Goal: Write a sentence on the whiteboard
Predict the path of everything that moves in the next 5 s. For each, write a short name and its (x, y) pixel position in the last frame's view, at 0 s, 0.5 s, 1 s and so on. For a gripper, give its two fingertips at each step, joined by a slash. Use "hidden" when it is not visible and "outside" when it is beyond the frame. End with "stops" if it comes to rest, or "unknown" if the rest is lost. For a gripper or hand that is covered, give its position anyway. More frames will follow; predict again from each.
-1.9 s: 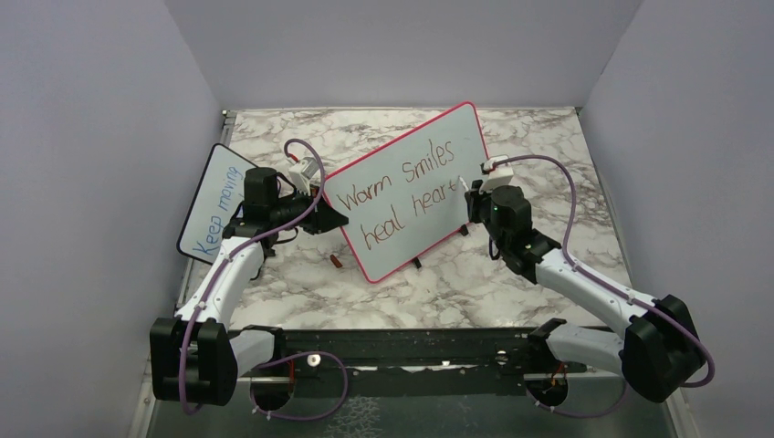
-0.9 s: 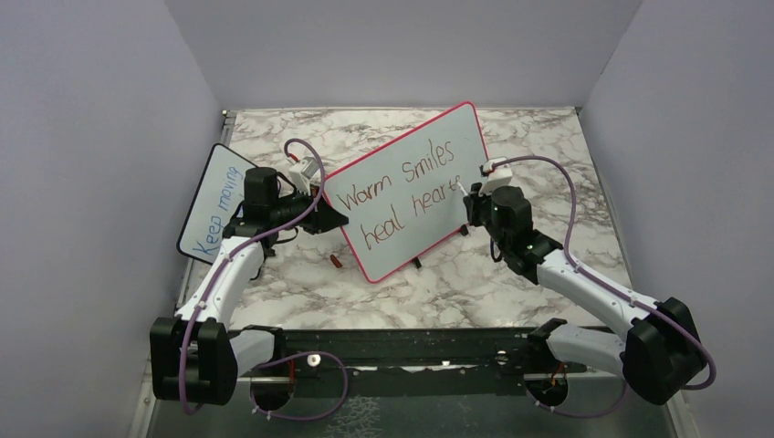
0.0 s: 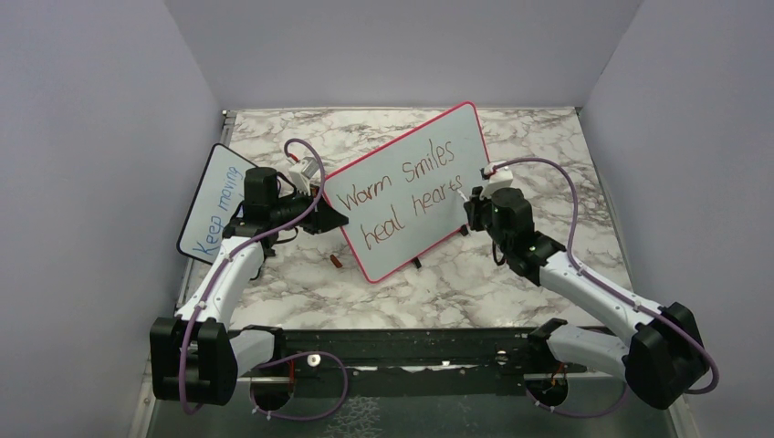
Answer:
white marker pen: (468, 201) (474, 200) (473, 199) (483, 197) (489, 198) stops
robot's left gripper: (345, 218)/(345, 218) (345, 218)/(345, 218) (345, 218)/(345, 218) (345, 218)/(345, 218) (327, 210)/(342, 213) (299, 220)/(325, 216) (293, 260)/(318, 245) (305, 270)/(328, 257) (318, 265)/(334, 255) (323, 266)/(333, 261) (316, 271)/(321, 269)
robot's right gripper: (466, 203)/(470, 203) (475, 200)/(479, 200) (473, 201)/(476, 200) (480, 197)/(484, 197) (490, 198)/(493, 198) stops

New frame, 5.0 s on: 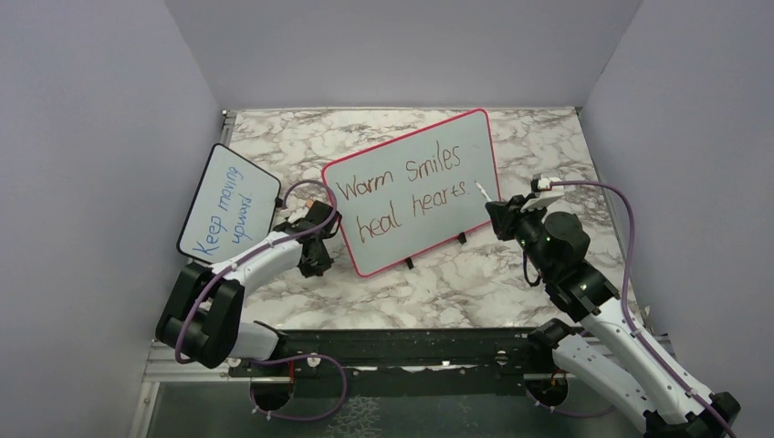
white marker pen: (490, 201) (490, 201) (484, 203) (470, 204) (456, 209) (439, 221) (426, 229) (422, 233) stops
robot's left gripper: (316, 271)/(322, 269) (317, 272)/(319, 271) (311, 254)/(311, 254) (313, 216)/(313, 216) (342, 214)/(342, 214) (362, 218)/(362, 218) (369, 229)/(369, 230) stops
robot's right gripper: (490, 202)/(494, 201) (490, 202)/(494, 201) (483, 205)/(486, 204) (470, 205)/(473, 204) (454, 211)/(456, 209) (438, 224)/(439, 221) (430, 231)/(431, 228) (425, 234)/(426, 231) stops

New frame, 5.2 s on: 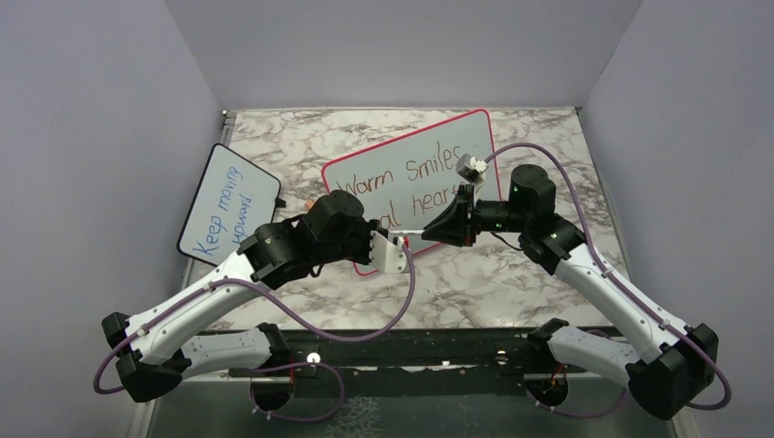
white marker pen: (420, 232) (419, 233) (419, 233) (418, 234) (417, 235) (416, 235) (420, 242) (430, 260) (439, 285) stops
red-brown marker cap: hidden hidden hidden hidden hidden hidden hidden (406, 260) (415, 282) (419, 272) (424, 265)
robot's left gripper: (374, 231)/(374, 231) (377, 233)/(376, 233) (381, 233)/(381, 233) (388, 237)/(388, 237) (394, 237)/(394, 237) (394, 240)/(394, 240) (404, 240)/(404, 250) (381, 210)/(396, 243) (303, 167)/(346, 180) (270, 189)/(312, 189) (249, 203)/(291, 198)
robot's right gripper: (423, 233)/(423, 231) (423, 233)/(423, 231) (422, 234)/(422, 231) (421, 236)/(422, 233) (421, 235)/(421, 233) (418, 236)/(419, 234) (421, 236)/(422, 234) (433, 265)/(435, 264) (436, 284)/(438, 283) (441, 277)/(447, 275) (450, 259)/(475, 254)

